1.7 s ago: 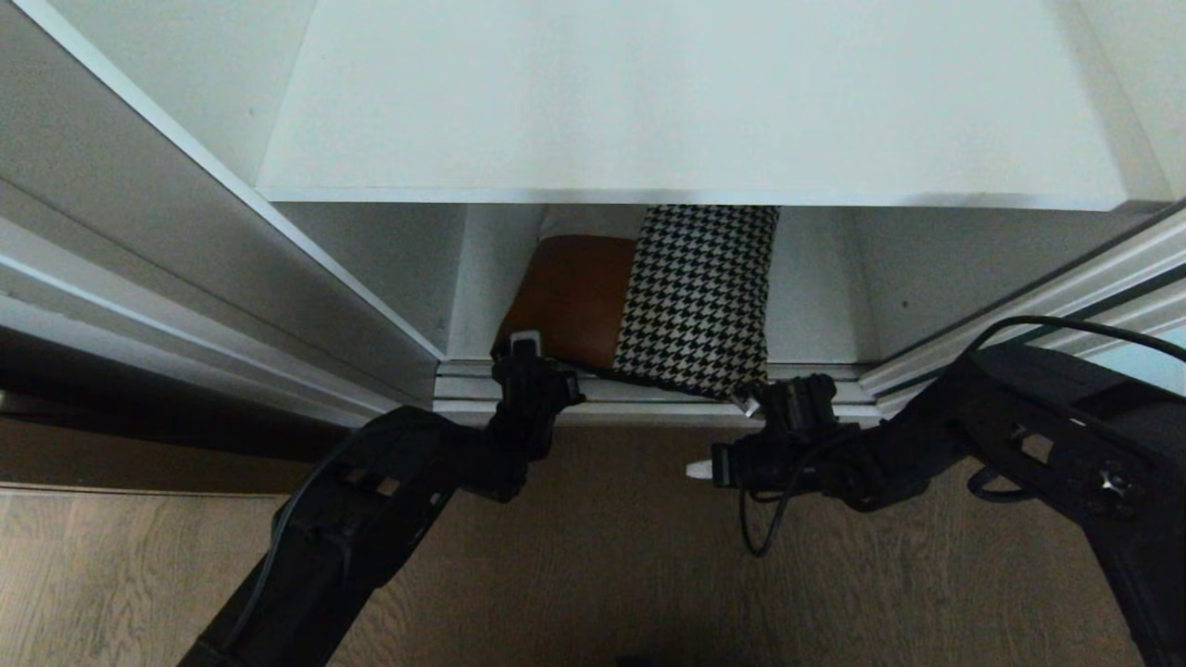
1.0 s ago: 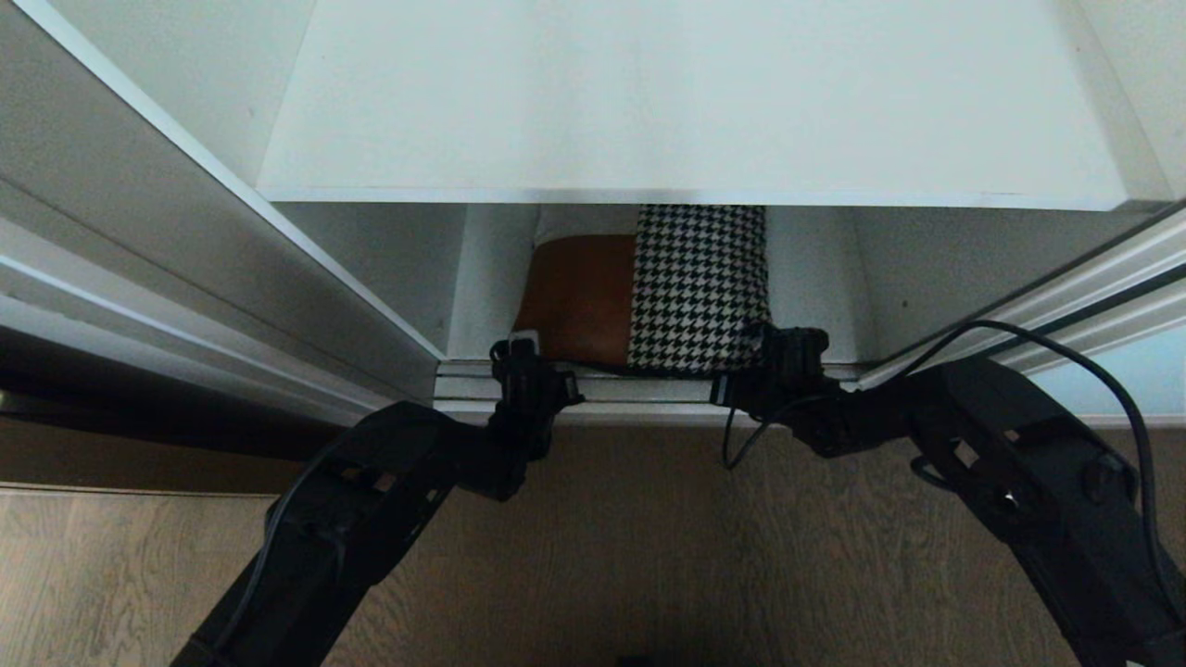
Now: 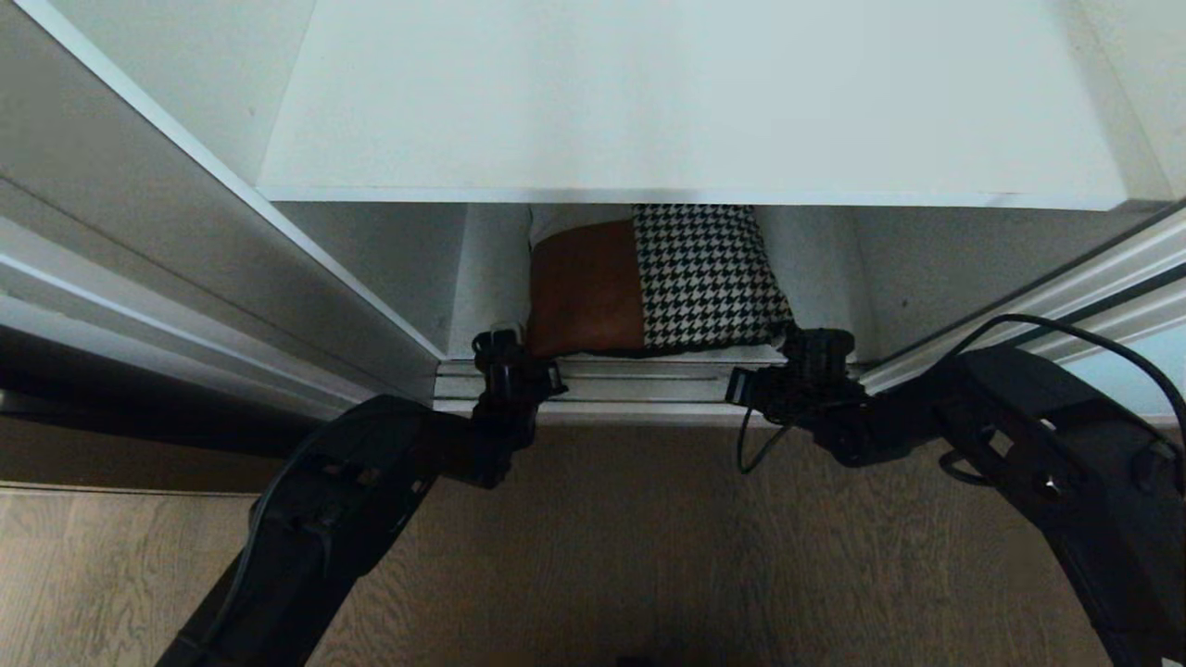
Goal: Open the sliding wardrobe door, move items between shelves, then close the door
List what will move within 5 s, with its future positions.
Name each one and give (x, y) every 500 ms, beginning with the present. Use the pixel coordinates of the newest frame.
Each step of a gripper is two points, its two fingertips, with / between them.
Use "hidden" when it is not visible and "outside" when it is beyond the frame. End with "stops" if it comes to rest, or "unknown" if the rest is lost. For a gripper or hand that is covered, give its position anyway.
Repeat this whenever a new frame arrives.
robot's left gripper: (534, 358)/(535, 358) (542, 374)/(543, 373) (564, 349)/(565, 349) (449, 295)/(451, 295) (173, 327)/(175, 326) outside outside outside outside stops
robot's right gripper: (716, 374)/(717, 374) (720, 392)/(721, 392) (748, 407)/(748, 408) (818, 407)/(819, 407) (1096, 460)/(1097, 460) outside outside outside outside outside outside

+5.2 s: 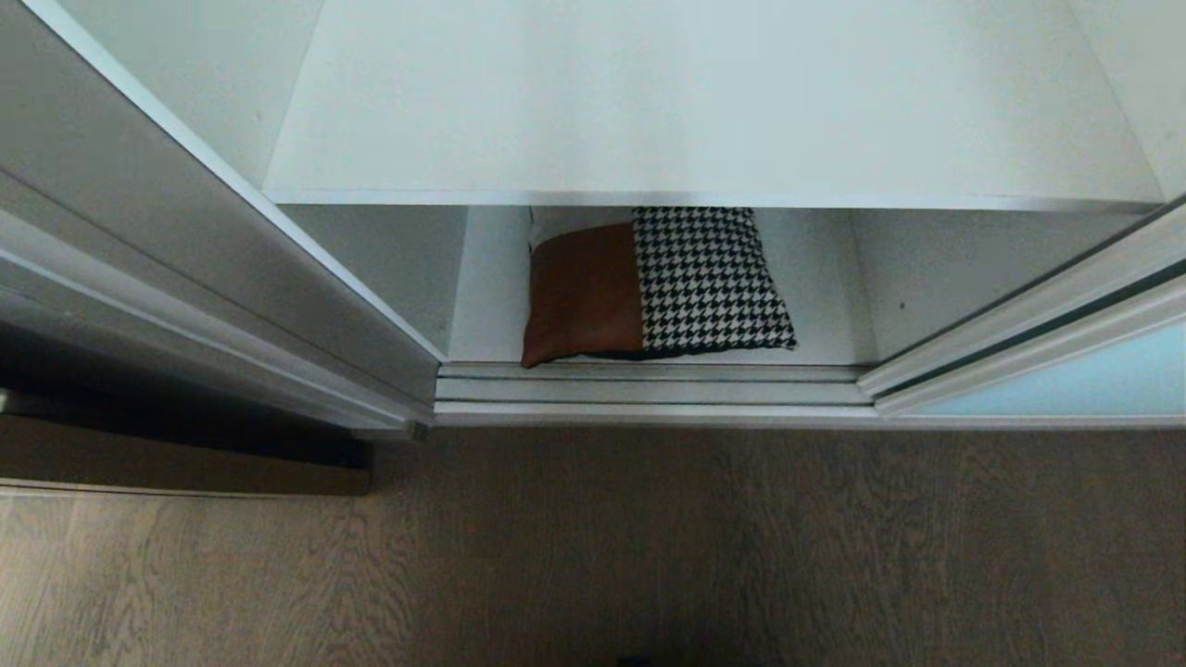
light blue sliding wardrobe door: (1082, 367) (1082, 367) (1082, 367) (1082, 367) (1082, 367) (1082, 367) (1075, 359) (1057, 335) (1041, 299) (1025, 262) (1006, 240)

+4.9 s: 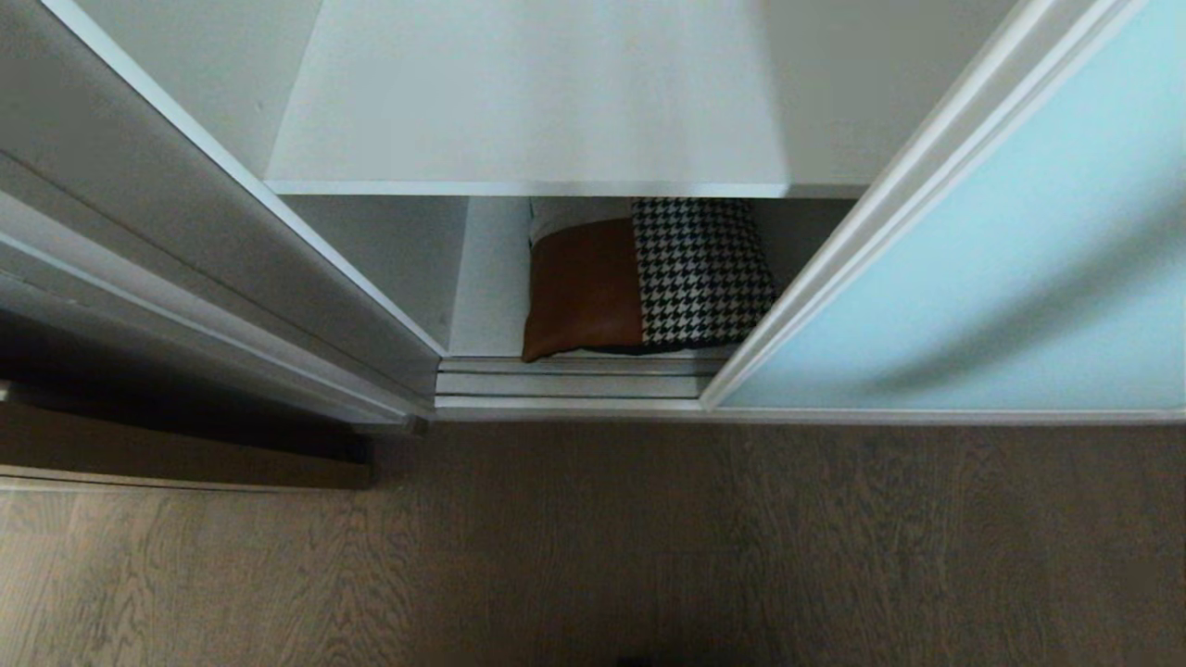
light blue sliding wardrobe door: (1008, 241) (996, 232) (993, 230) (993, 230) (993, 230) (993, 230) (992, 229) (984, 225) (976, 222) (949, 215) (849, 195)

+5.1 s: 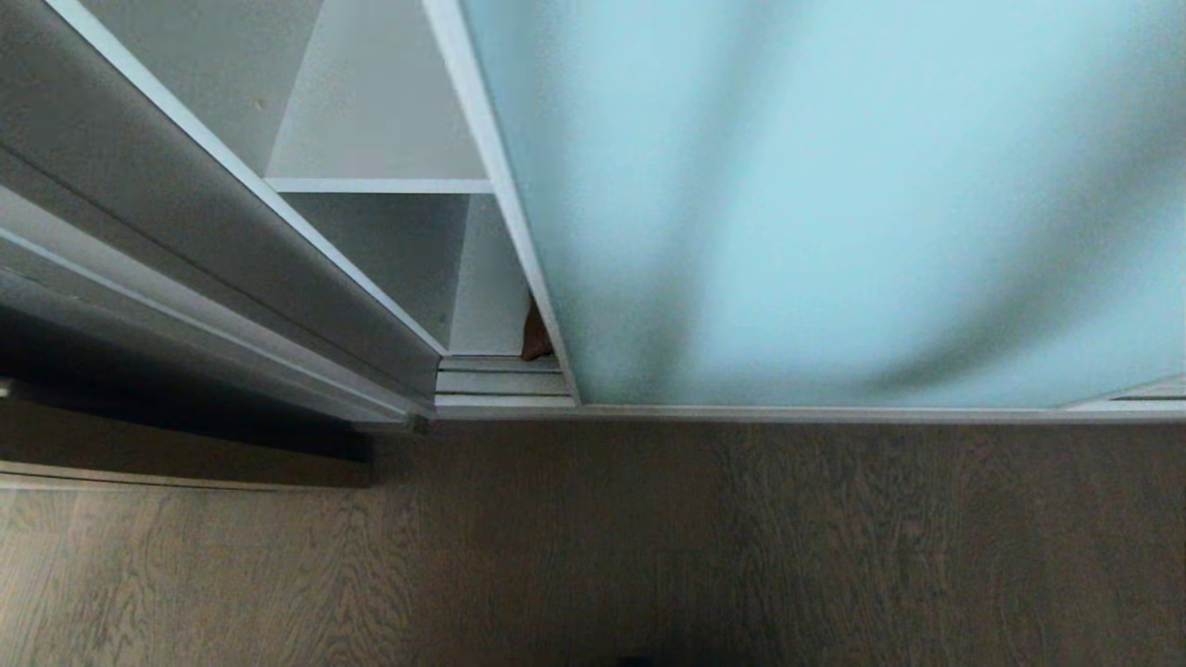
light blue sliding wardrobe door: (836, 193) (723, 184) (626, 176) (633, 176) (641, 176) (635, 176) (617, 174) stops

